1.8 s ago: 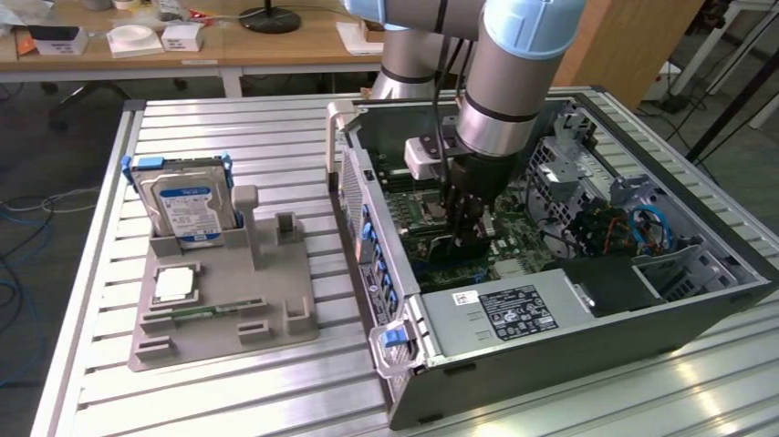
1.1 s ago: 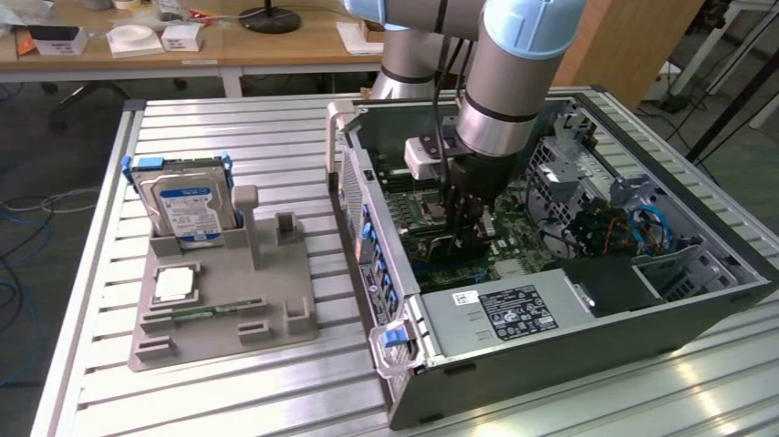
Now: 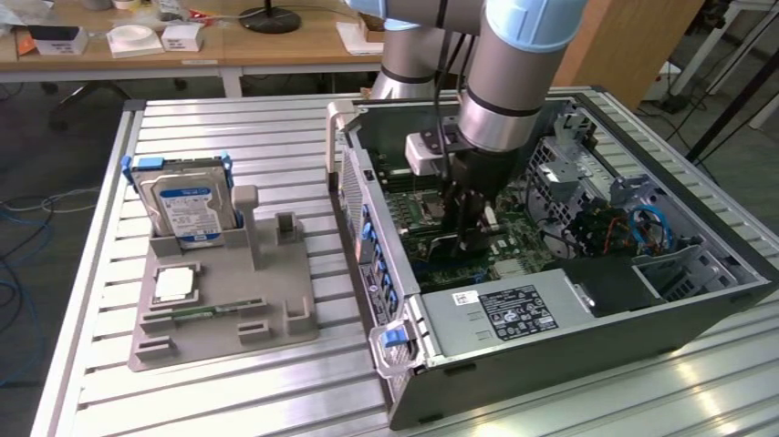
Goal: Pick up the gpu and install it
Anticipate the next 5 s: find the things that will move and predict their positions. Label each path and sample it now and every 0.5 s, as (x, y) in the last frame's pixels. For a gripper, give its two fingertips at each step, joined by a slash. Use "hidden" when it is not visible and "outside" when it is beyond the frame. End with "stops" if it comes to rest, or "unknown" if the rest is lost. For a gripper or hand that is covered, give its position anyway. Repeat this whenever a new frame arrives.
gripper: (447, 232)/(459, 255) (450, 225)/(461, 248) (451, 220)/(463, 243) (454, 212)/(466, 235) (454, 212)/(466, 235) (456, 218)/(463, 230) (459, 223)/(460, 225) stops

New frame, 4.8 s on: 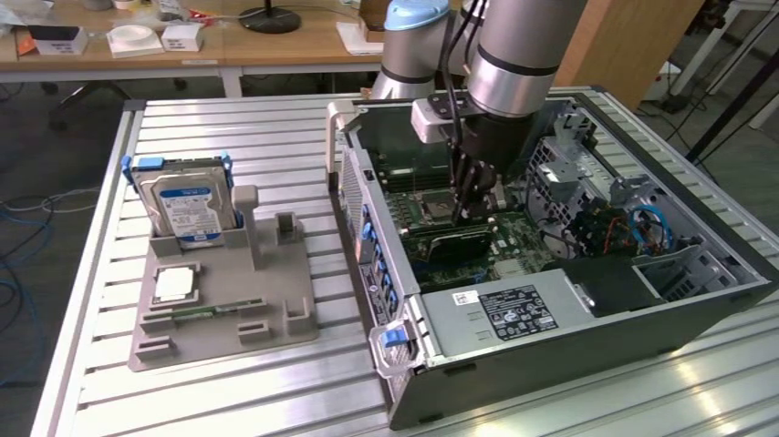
gripper: (459, 224)/(460, 225) (458, 228)/(458, 229) (456, 233)/(457, 234) stops

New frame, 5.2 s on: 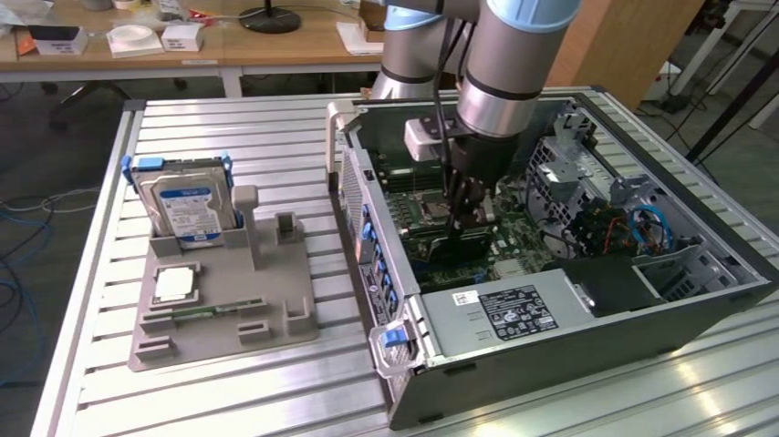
gripper: (452, 235)/(452, 235) (453, 233)/(453, 233) (448, 228)/(448, 229) (435, 228)/(435, 229) (424, 229)/(424, 229) (415, 227)/(415, 227) (403, 227)/(403, 228) (401, 227)/(401, 228) (399, 230)/(400, 231) (396, 229)/(396, 229) (392, 229)/(392, 230)

